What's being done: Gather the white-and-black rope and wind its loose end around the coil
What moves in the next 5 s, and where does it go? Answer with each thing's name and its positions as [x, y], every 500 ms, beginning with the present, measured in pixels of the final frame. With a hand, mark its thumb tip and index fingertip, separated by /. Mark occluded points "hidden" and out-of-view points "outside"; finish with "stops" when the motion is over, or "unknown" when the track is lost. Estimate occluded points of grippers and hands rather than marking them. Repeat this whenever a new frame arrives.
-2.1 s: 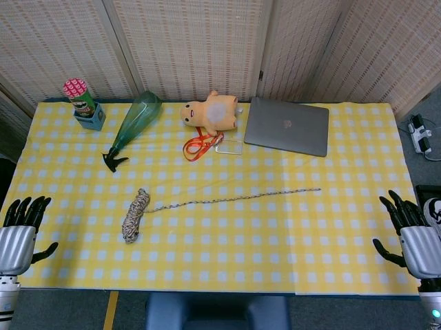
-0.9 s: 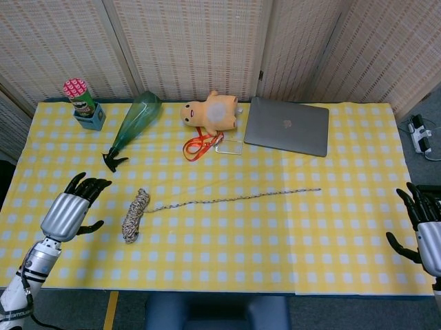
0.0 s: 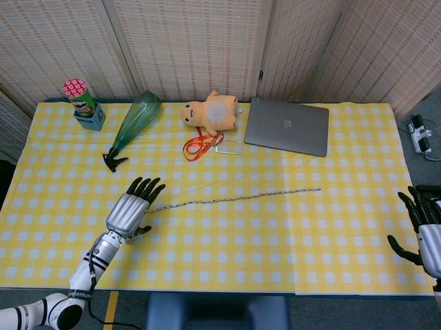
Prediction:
white-and-black rope coil: [146, 210] [145, 210] [143, 207] [143, 211] [143, 212] [144, 210] [150, 202] stops
left robot hand: [151, 228]/[165, 186] [141, 229]/[152, 188] [121, 222]/[126, 181] [119, 219]/[122, 188] [120, 217]/[122, 200] [122, 215]/[123, 201] [128, 209]/[128, 195] [131, 204]/[131, 191] [128, 205]/[128, 192] stops
right robot hand: [389, 236]/[398, 193] [387, 237]/[396, 194] [386, 237]/[396, 194] [387, 238]/[397, 195] [387, 239]/[397, 196] [384, 238]/[393, 196] [369, 231]/[374, 193] [329, 213]/[325, 195] [288, 197]/[284, 185] [284, 199]/[280, 190] [281, 198]/[278, 190]

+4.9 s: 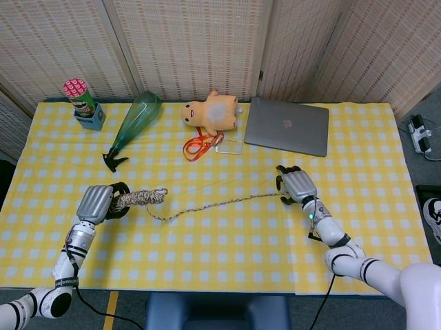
white-and-black rope coil: [150, 199] [148, 199] [148, 199] [147, 195] [154, 188] [176, 187] [209, 198] [222, 202] [206, 180] [178, 149] [163, 139]
left robot hand: [129, 207]/[129, 193] [128, 207]/[127, 193] [128, 207]/[127, 193] [128, 204]/[127, 190] [136, 197]/[135, 182] [159, 193]/[159, 179] [196, 204]/[197, 189] [208, 211]/[209, 193] [195, 193]/[193, 175] [169, 165]/[163, 147] [153, 154]/[147, 136]
right robot hand: [282, 198]/[278, 190] [280, 197]/[277, 190] [279, 196]/[278, 192] [280, 194]/[279, 191] [271, 192]/[270, 188] [244, 189]/[242, 186] [211, 173]/[209, 169] [233, 146]/[231, 143] [255, 151]/[253, 148] [262, 180]/[260, 177] [253, 208]/[249, 205]

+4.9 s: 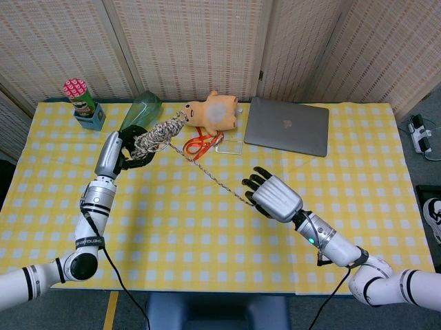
white-and-black rope coil: [163, 138] [164, 148] [175, 163] [190, 178] [199, 181] [187, 163] [167, 144] [163, 144] [164, 148] [166, 150] [160, 152]
left robot hand: [153, 153]/[147, 135] [155, 159]/[150, 142] [170, 174]/[167, 156] [184, 189]/[181, 170] [190, 194]/[189, 174] [176, 178]/[173, 158] [157, 159]/[151, 142] [153, 156]/[148, 141] [156, 158]/[151, 143] [157, 160]/[152, 145] [153, 162]/[149, 146]
right robot hand: [256, 206]/[252, 203] [229, 222]/[225, 218] [204, 203]/[199, 198] [194, 171]/[191, 167] [208, 153]/[206, 149] [234, 153]/[232, 150] [253, 170]/[251, 166] [250, 182]/[247, 178] [240, 186]/[237, 182] [231, 190]/[228, 186] [245, 194]/[225, 165]

